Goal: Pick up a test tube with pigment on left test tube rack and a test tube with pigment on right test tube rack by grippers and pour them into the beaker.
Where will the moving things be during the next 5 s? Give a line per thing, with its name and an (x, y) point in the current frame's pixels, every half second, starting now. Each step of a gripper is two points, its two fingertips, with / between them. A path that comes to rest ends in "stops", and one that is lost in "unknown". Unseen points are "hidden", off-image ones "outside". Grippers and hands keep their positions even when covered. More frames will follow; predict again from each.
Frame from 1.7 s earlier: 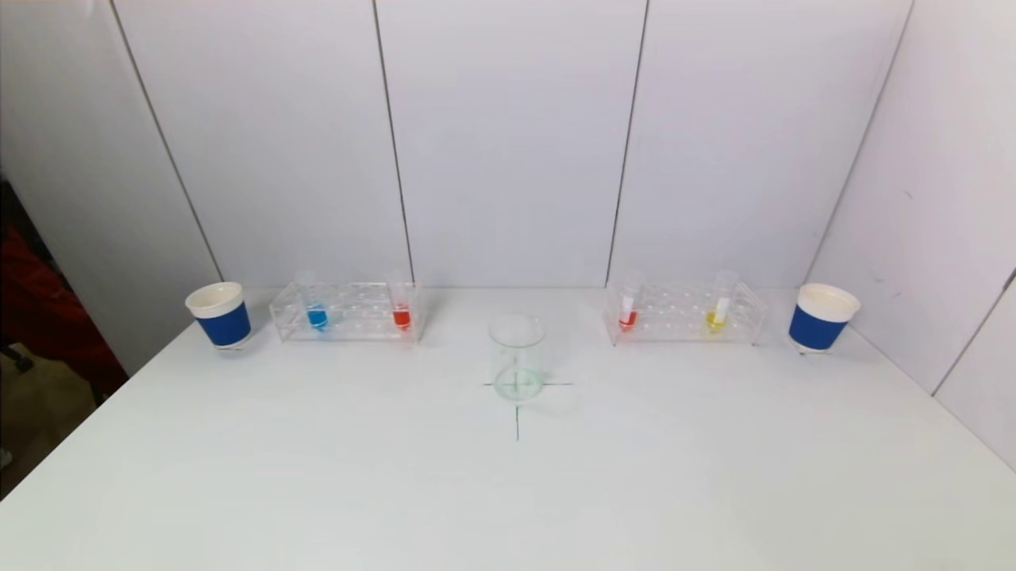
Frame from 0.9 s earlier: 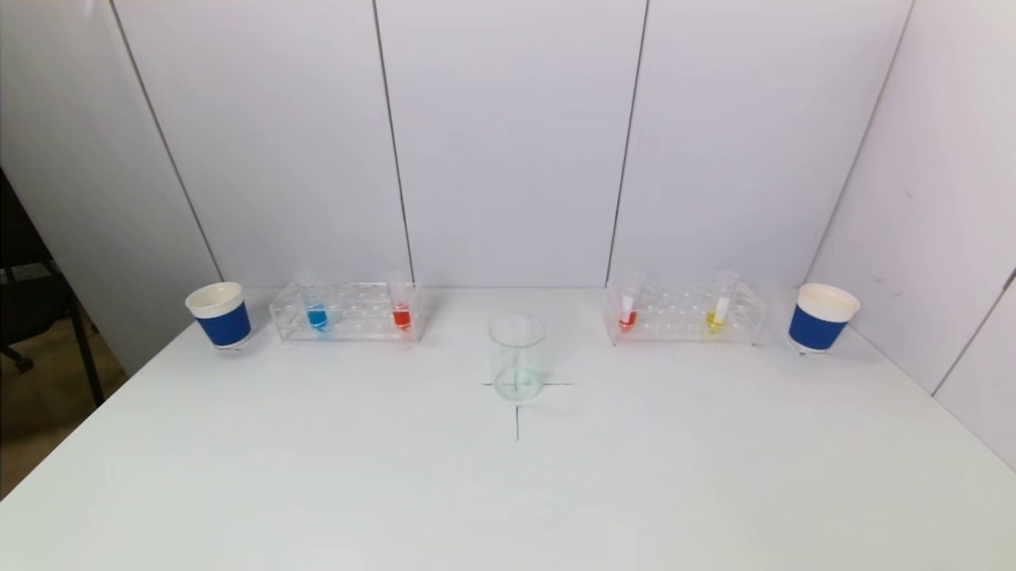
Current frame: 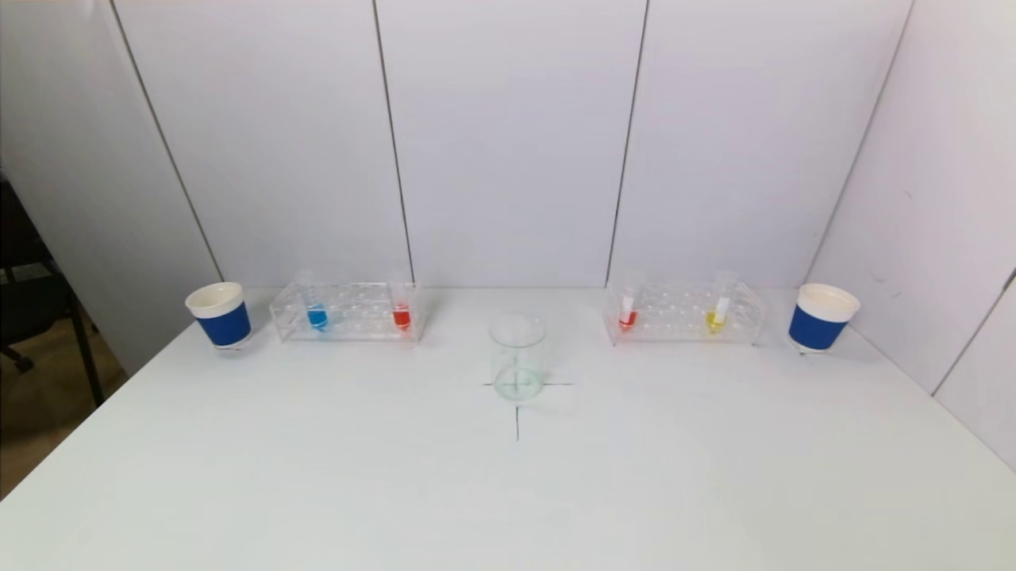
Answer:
robot's left gripper: outside outside outside/(29, 287) (84, 235)/(190, 244) (190, 239)/(268, 247) (230, 266)/(294, 272) (251, 274)/(309, 279) (263, 276)/(319, 281) (270, 277)/(324, 281) stops

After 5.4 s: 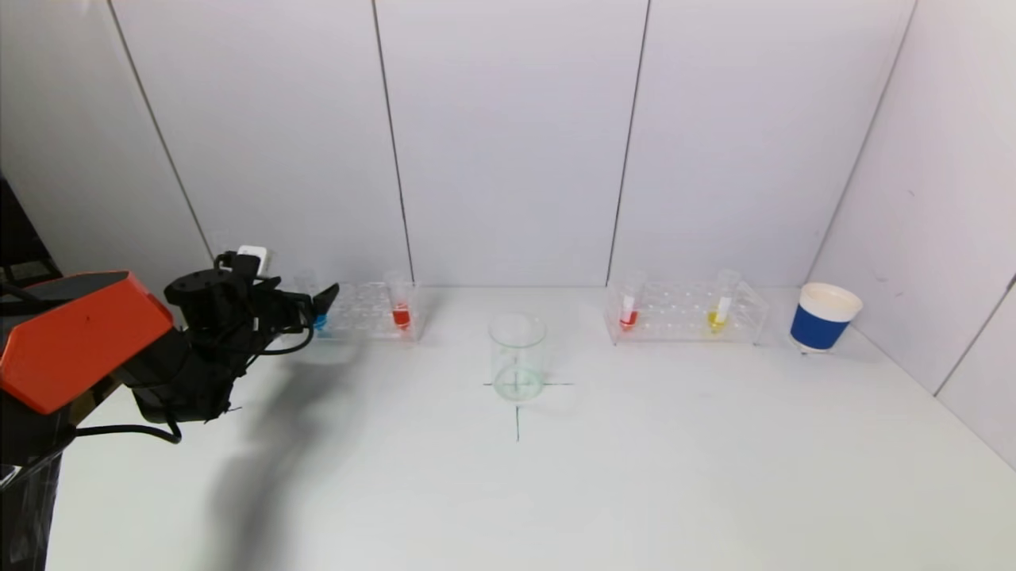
test tube with blue pigment: (313, 303) (313, 303) (313, 303) (313, 303) (313, 302) (313, 302) (310, 292) (301, 262) (315, 205) (390, 186) (434, 221)
robot's left gripper: (277, 275)/(331, 279) (284, 273)/(337, 278) (283, 271)/(336, 276) (283, 270)/(336, 275) (297, 272)/(322, 274) (303, 273)/(315, 274) (302, 270)/(314, 271) (289, 230)/(303, 231) (295, 160)/(310, 162) (402, 145)/(414, 150) (472, 197)/(480, 209)

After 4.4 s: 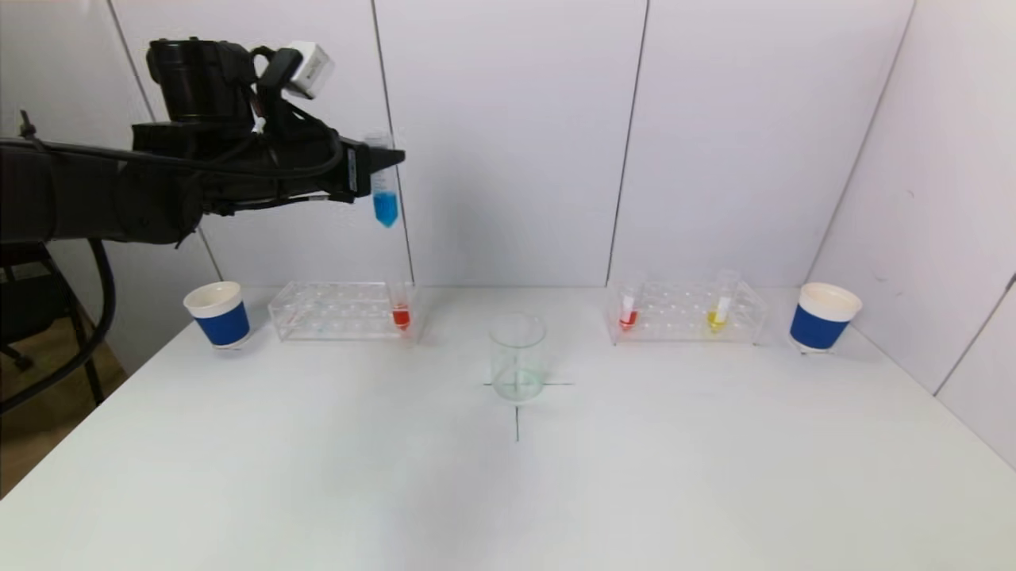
test tube with blue pigment: (381, 179) (425, 214) (470, 249) (511, 282) (508, 278) (507, 279) (500, 281) (500, 280) (500, 277) (502, 271) (504, 264)
robot's left gripper: (379, 137)/(392, 141) (464, 189)/(472, 200) (506, 232)/(511, 246) (529, 261)/(532, 277) (530, 259)/(531, 276) (525, 262)/(525, 279) (521, 268)/(519, 284) (519, 270)/(517, 286) (519, 268)/(516, 282) (519, 263)/(516, 276) (522, 262)/(519, 274)

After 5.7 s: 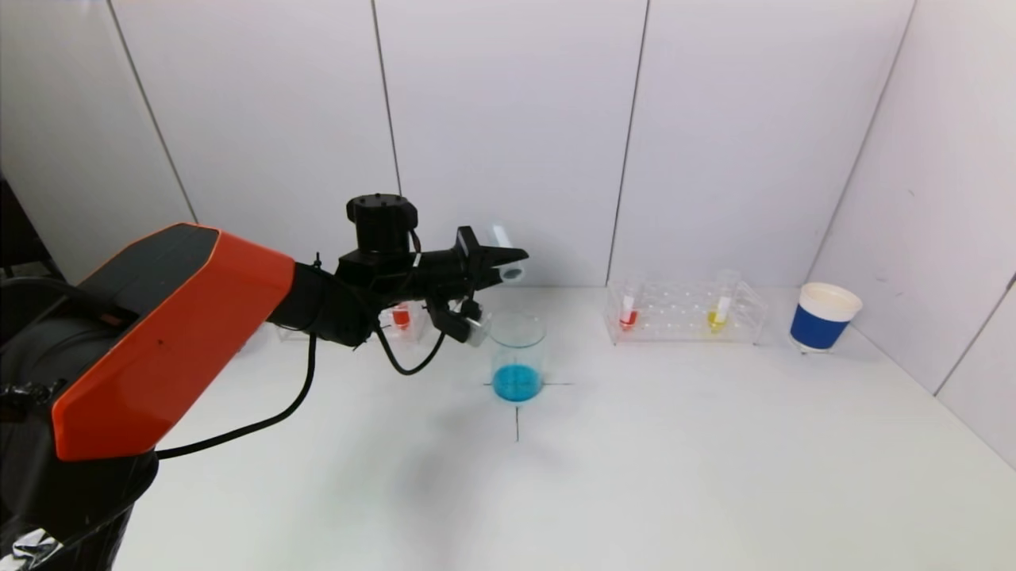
test tube with blue pigment: (506, 255) (506, 255) (468, 213) (412, 165) (293, 119) (190, 121) (175, 170) (185, 222) (200, 258) (209, 284) (209, 289)
robot's left gripper: (525, 249)/(521, 260) (525, 249)/(521, 261) (501, 201)/(503, 216) (435, 118)/(447, 130) (280, 63)/(299, 67) (164, 75)/(185, 75) (152, 135)/(172, 133) (156, 190)/(173, 187) (178, 233)/(194, 230) (185, 255)/(201, 252) (186, 259)/(202, 256)

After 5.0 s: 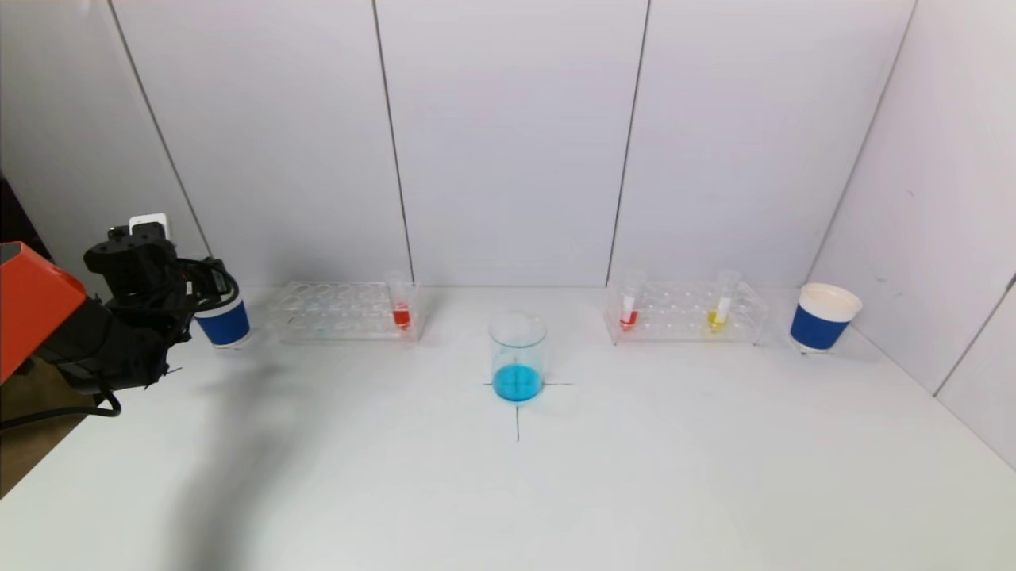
robot's left gripper: (186, 259)/(202, 256) (186, 259)/(202, 256) (184, 258)/(203, 255) (160, 262)/(218, 250) (148, 244)/(219, 232) (138, 201)/(221, 193) (22, 225)/(145, 226) outside outside outside outside

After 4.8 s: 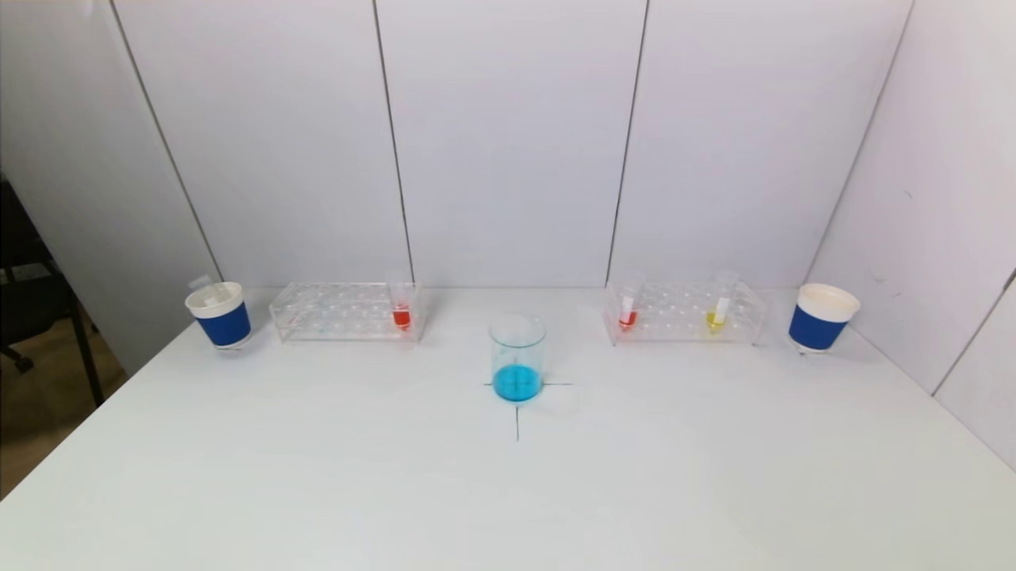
robot's right gripper: outside outside outside outside (965, 191)/outside (808, 225)/(900, 224) (752, 253)/(829, 253) (734, 272)/(807, 273) (718, 284)/(786, 286) (710, 287)/(776, 289) (708, 279)/(773, 281)

